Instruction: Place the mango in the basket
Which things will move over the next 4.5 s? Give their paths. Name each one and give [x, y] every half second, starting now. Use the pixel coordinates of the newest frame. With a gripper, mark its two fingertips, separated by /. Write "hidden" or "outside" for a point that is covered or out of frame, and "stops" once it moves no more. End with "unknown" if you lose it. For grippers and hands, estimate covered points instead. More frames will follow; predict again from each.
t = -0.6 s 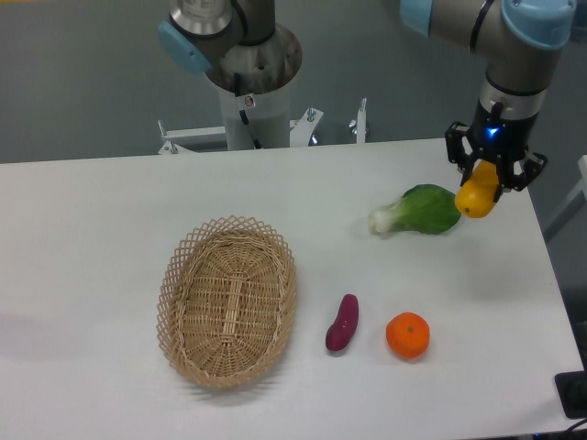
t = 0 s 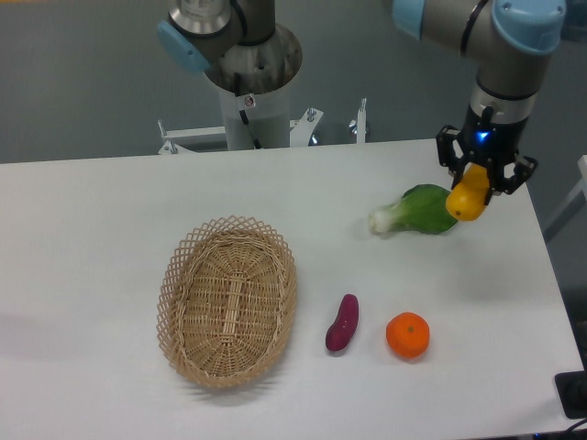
yellow mango: [469, 193] [395, 226] [322, 259] [249, 291] [238, 291] [227, 291] [218, 291] stops
gripper: [486, 200]/[459, 188] [436, 228]/[410, 217] [359, 263]/[333, 256] [265, 292]/[241, 283] [233, 287]/[213, 275] [235, 292]/[199, 269] [285, 305]/[239, 286] [419, 268]/[364, 249] [504, 200]/[450, 176] [517, 180]/[464, 154]

